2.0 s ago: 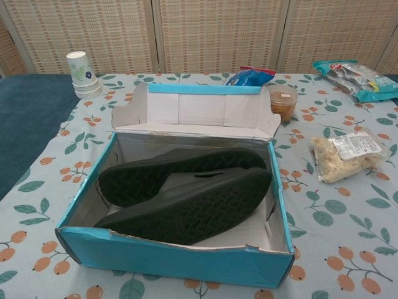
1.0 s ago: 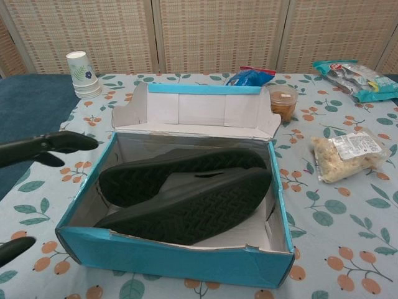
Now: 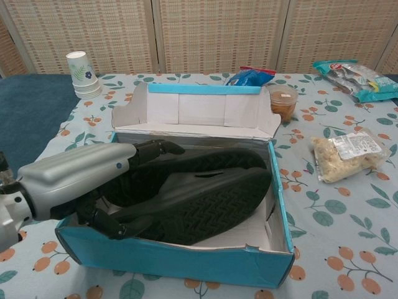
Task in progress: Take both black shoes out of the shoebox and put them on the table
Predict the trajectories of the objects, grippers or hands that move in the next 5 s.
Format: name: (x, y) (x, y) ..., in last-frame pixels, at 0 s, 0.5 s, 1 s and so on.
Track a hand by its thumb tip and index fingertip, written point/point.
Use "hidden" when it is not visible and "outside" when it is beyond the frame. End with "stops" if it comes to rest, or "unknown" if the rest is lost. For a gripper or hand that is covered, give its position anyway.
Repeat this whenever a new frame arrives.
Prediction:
black slipper: (188, 206) (187, 209) (186, 211) (184, 215) (182, 220) (178, 231) (177, 232) (187, 182) (182, 159) (193, 155) (149, 91)
black slipper: (180, 175) (183, 178) (182, 179) (180, 179) (179, 182) (174, 188) (179, 187) (194, 165) (190, 170) (189, 209) (186, 216)
turquoise shoebox: (182, 190) (183, 191) (183, 191) (183, 192) (181, 196) (175, 205) (180, 208) (195, 186) (191, 179) (182, 207) (180, 209)
left robot hand: (152, 220)/(184, 151) (157, 222)/(184, 176) (156, 220)/(179, 184) (154, 221)/(176, 188) (150, 219)/(173, 194) (142, 221)/(165, 206) (149, 215)/(173, 196) (156, 165)/(186, 150) (148, 138)/(181, 126) (148, 126)/(184, 113) (104, 63)/(140, 48)

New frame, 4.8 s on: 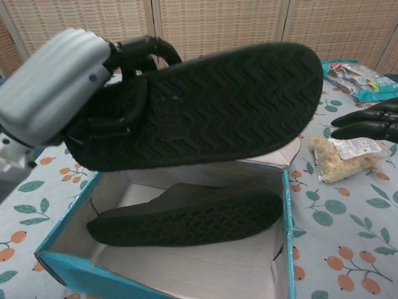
black slipper: (195, 111) (80, 62) (39, 78) (36, 107) (82, 110) (88, 92) (72, 137) (70, 146) stops
black slipper: (186, 217) (186, 215) (186, 215) (186, 215) (186, 215) (186, 215) (186, 215) (186, 215) (186, 215) (186, 217) (187, 198)
left robot hand: (142, 81)/(182, 65) (47, 37)/(77, 22) (12, 56)/(36, 48) (15, 88)/(35, 80) (33, 118)/(45, 78) (24, 92)/(42, 42) (12, 82)/(31, 28) (49, 175)/(103, 106) (119, 220)/(168, 154) (141, 228)/(180, 183) (148, 213)/(170, 176)

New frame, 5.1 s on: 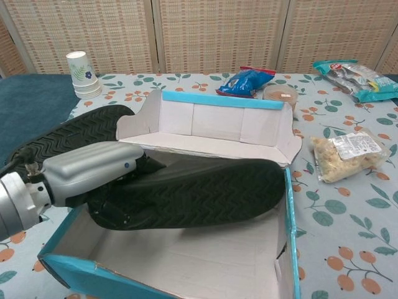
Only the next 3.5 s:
black slipper: (70, 146) (70, 146) (70, 146) (71, 146) (80, 131) (86, 122) stops
black slipper: (188, 194) (134, 91) (39, 116) (39, 169) (40, 162) (47, 149) (41, 129) (55, 148)
left robot hand: (150, 209)/(168, 173) (97, 118)/(102, 78) (9, 130)/(16, 100) (12, 183)/(20, 151) (22, 171)/(32, 143) (33, 161)/(40, 133) (18, 139)/(31, 107) (19, 153)/(46, 110)

